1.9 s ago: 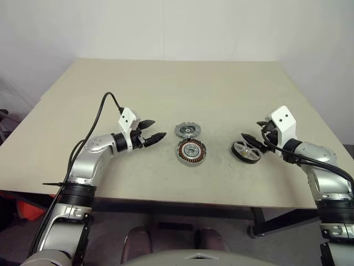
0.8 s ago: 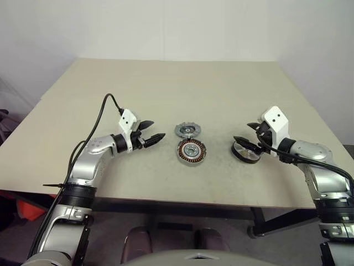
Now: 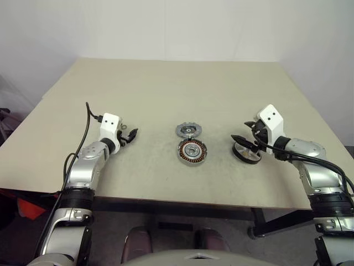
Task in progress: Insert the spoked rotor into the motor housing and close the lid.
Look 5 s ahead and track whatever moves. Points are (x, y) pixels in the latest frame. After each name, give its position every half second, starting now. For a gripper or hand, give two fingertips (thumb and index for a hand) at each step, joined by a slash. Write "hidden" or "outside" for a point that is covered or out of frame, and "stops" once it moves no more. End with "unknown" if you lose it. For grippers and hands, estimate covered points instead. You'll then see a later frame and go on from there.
left gripper: (118, 121)/(138, 129) (103, 122)/(123, 124) (115, 125)/(134, 126) (114, 125)/(133, 127) (115, 127)/(129, 128) (118, 127)/(123, 129) (118, 127)/(122, 129) (155, 116)/(159, 119) (191, 121)/(195, 125) (197, 132)/(200, 137) (198, 140)/(201, 145)
right gripper: (244, 123)/(231, 135) (243, 124)/(229, 135) (243, 127)/(230, 138) (244, 123)/(230, 134) (246, 122)/(231, 133) (248, 121)/(233, 131) (249, 121)/(234, 131) (247, 127)/(233, 138) (248, 132)/(234, 144) (251, 131)/(236, 143) (253, 130)/(237, 143)

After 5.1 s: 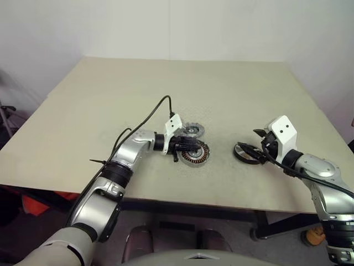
left gripper: (199, 141)/(201, 146) (196, 145)/(199, 150) (195, 142)/(199, 150) (188, 122)/(194, 129) (180, 116)/(187, 123) (176, 117)/(183, 124) (174, 118)/(180, 124) (174, 118)/(181, 124) (173, 118)/(180, 124) (173, 120)/(179, 126) (173, 121)/(180, 127)
right gripper: (253, 130)/(237, 142) (254, 130)/(238, 141) (255, 128)/(239, 140) (252, 127)/(237, 139) (232, 131)/(220, 141) (210, 140)/(204, 145) (196, 146)/(193, 149) (200, 142)/(197, 144) (197, 145)/(194, 148) (200, 142)/(197, 145) (197, 146)/(195, 149)
human hand: outside outside (334, 120)/(334, 124) (334, 122)/(335, 126) (337, 123)/(337, 128) stops

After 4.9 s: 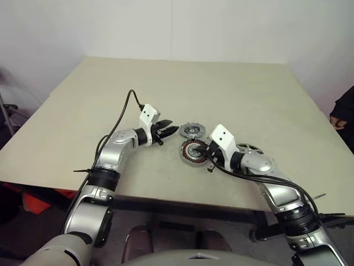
spoked rotor with black rim: (248, 154) (248, 154) (248, 154) (248, 154) (248, 154) (248, 154) (248, 154) (246, 150) (238, 136) (230, 121) (229, 119)
right gripper: (197, 146)/(195, 149) (197, 145)/(194, 148) (197, 145)/(194, 147) (201, 144)/(199, 147) (236, 133)/(233, 136) (281, 135)/(279, 136) (277, 141)/(275, 143) (271, 139)/(268, 141) (262, 135)/(255, 139) (252, 131)/(242, 136) (240, 122)/(231, 128)
human hand: (337, 125)/(338, 130) (337, 125)/(337, 130) (336, 125)/(337, 130) (336, 125)/(336, 129) (338, 126)/(339, 131) (315, 112)/(309, 115) (244, 141)/(232, 142) (253, 140)/(243, 142) (297, 128)/(291, 131) (341, 116)/(338, 120) (353, 114)/(351, 117)

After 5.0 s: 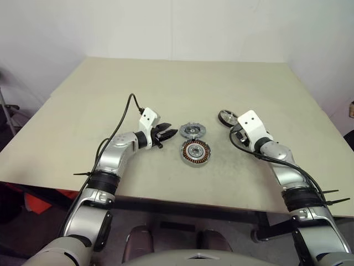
spoked rotor with black rim: (229, 119) (225, 119) (225, 119) (225, 119) (225, 119) (225, 119) (225, 118) (225, 119) (208, 131) (194, 143) (194, 147)
left gripper: (171, 124)/(178, 130) (171, 124)/(178, 129) (169, 124)/(176, 130) (169, 125)/(175, 131) (168, 126)/(175, 132) (167, 128)/(174, 134) (168, 130)/(175, 136) (169, 131)/(175, 137) (169, 133)/(175, 139) stops
right gripper: (240, 122)/(231, 128) (234, 121)/(225, 129) (247, 126)/(241, 138) (238, 123)/(236, 131) (228, 120)/(230, 124) (227, 121)/(229, 124) (228, 120)/(229, 124) (230, 122)/(231, 126) (212, 135)/(214, 138) (199, 146)/(201, 149) (200, 150)/(202, 154)
human hand: (353, 114)/(351, 117) (334, 115)/(333, 119) (333, 115)/(332, 119) (334, 115)/(334, 120) (336, 116)/(335, 120) outside outside outside outside outside outside

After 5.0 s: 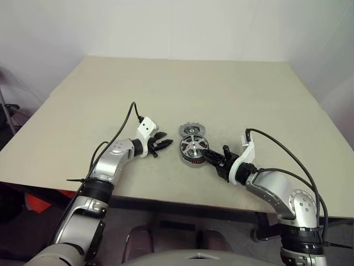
spoked rotor with black rim: (194, 147) (186, 151) (185, 149) (186, 148) (185, 148) (184, 148) (160, 130) (150, 121) stops
left gripper: (167, 134)/(174, 140) (167, 134)/(173, 140) (167, 134)/(173, 140) (167, 133)/(174, 139) (167, 133)/(173, 140) (166, 134)/(172, 141) (165, 135)/(171, 141) (165, 130)/(172, 136) (145, 117)/(149, 121) (133, 117)/(135, 120) (140, 121)/(141, 125)
right gripper: (200, 150)/(202, 154) (199, 145)/(204, 156) (205, 136)/(209, 144) (215, 128)/(205, 131) (205, 134)/(196, 137) (193, 139)/(189, 145) (191, 139)/(187, 144) (213, 129)/(210, 132) (230, 128)/(227, 131) (233, 133)/(229, 135) (233, 133)/(230, 135)
human hand: outside outside outside outside outside (194, 137)/(185, 140) (173, 127)/(163, 126) (276, 108)/(269, 110) (353, 105)/(349, 109) outside outside

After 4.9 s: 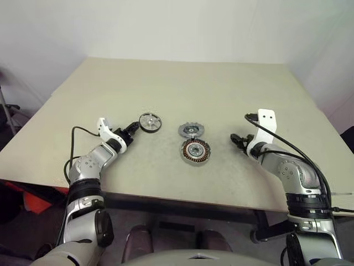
spoked rotor with black rim: (150, 122) (150, 123) (152, 121) (167, 120) (182, 118) (179, 121) (208, 119) (228, 120) stops
left gripper: (138, 121)/(140, 125) (148, 120)/(147, 125) (149, 117)/(149, 121) (158, 113)/(158, 116) (168, 108)/(168, 111) (163, 112)/(164, 115) (158, 113)/(159, 115) (155, 115)/(160, 118) (154, 118)/(161, 121) (155, 120)/(163, 123) (157, 121)/(164, 125)
right gripper: (233, 133)/(230, 135) (233, 134)/(230, 136) (235, 134)/(232, 136) (241, 136)/(238, 138) (248, 138)/(244, 141) (242, 134)/(239, 136) (239, 129)/(236, 132) (243, 128)/(239, 130) (242, 127)/(240, 130) (237, 125)/(237, 131) (231, 122)/(233, 132)
human hand: outside outside outside outside outside (261, 112)/(252, 112) (220, 109)/(209, 108) (271, 100)/(263, 101) outside outside outside

